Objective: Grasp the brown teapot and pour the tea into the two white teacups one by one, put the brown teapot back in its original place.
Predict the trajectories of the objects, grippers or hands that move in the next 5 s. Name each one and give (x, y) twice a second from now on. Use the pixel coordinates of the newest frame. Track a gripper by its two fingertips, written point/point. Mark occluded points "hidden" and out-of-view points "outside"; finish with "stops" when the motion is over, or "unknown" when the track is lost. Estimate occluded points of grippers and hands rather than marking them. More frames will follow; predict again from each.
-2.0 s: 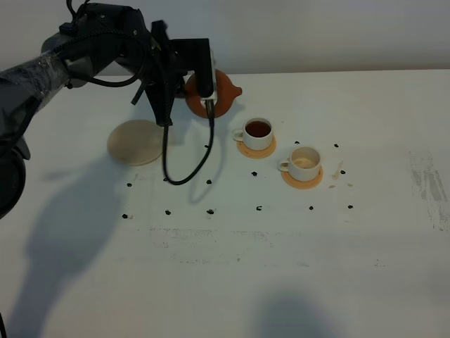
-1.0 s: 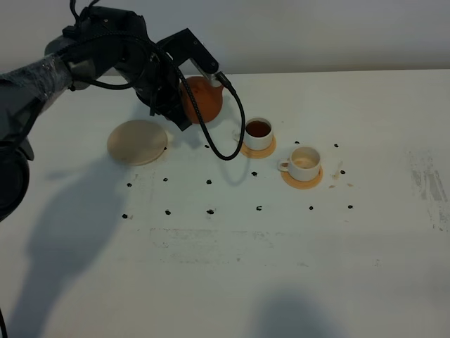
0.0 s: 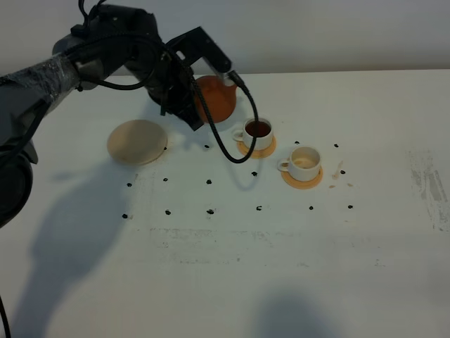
brown teapot: (213, 100) (248, 99) (252, 116) (256, 118) (261, 121) (262, 129) (266, 128) (266, 126) (269, 127) (272, 126) (276, 124)
black robot gripper: (200, 126)/(189, 118) (229, 130)/(220, 120) (225, 132)/(219, 122) (229, 121)/(226, 112) (234, 120)/(231, 111) (236, 124)/(233, 116) (241, 123)/(239, 114) (242, 118)/(240, 110) (246, 116)/(245, 107) (251, 112)/(250, 104) (256, 108)/(256, 99)

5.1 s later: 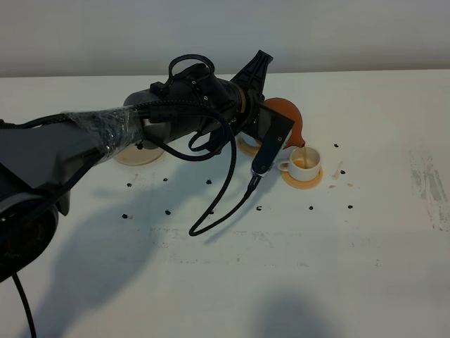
brown teapot: (277, 123) (279, 122) (281, 118) (285, 112) stops
black robot gripper: (257, 107)/(257, 99) (260, 105)/(259, 97) (263, 100)/(263, 92) (269, 95)/(268, 86) (269, 93)/(268, 85) (269, 91)/(268, 83) (269, 90)/(268, 82) (269, 89)/(269, 80) (270, 88)/(270, 79) (271, 87)/(270, 79) (269, 91)/(268, 83)

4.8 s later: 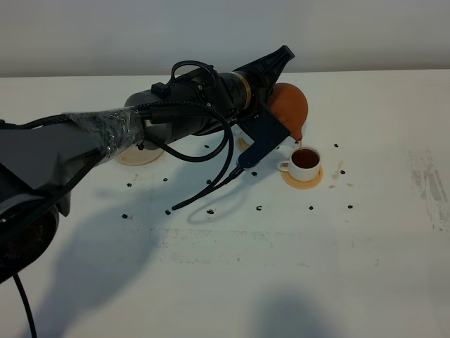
brown teapot: (283, 108) (279, 118) (270, 136) (260, 155) (247, 201) (257, 215) (237, 190) (162, 149) (118, 133) (126, 132) (128, 132)
black robot gripper: (271, 87)/(270, 79) (264, 100)/(263, 91) (247, 125)/(245, 116) (230, 151)/(227, 142) (219, 213)/(214, 202) (234, 246)/(223, 235) (219, 221)/(208, 211) (154, 175)/(140, 167) (118, 154)/(102, 149) (128, 149)/(111, 145) (131, 147)/(114, 143)

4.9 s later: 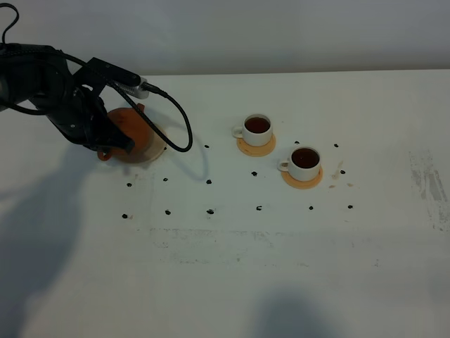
black robot gripper: (130, 148)/(113, 144) (132, 145)/(115, 142) (132, 146)/(115, 143) (132, 147)/(115, 144) (135, 147)/(112, 148) (131, 137)/(107, 143) (63, 135)/(43, 150) (19, 138)/(7, 163) (18, 144)/(15, 180) outside outside

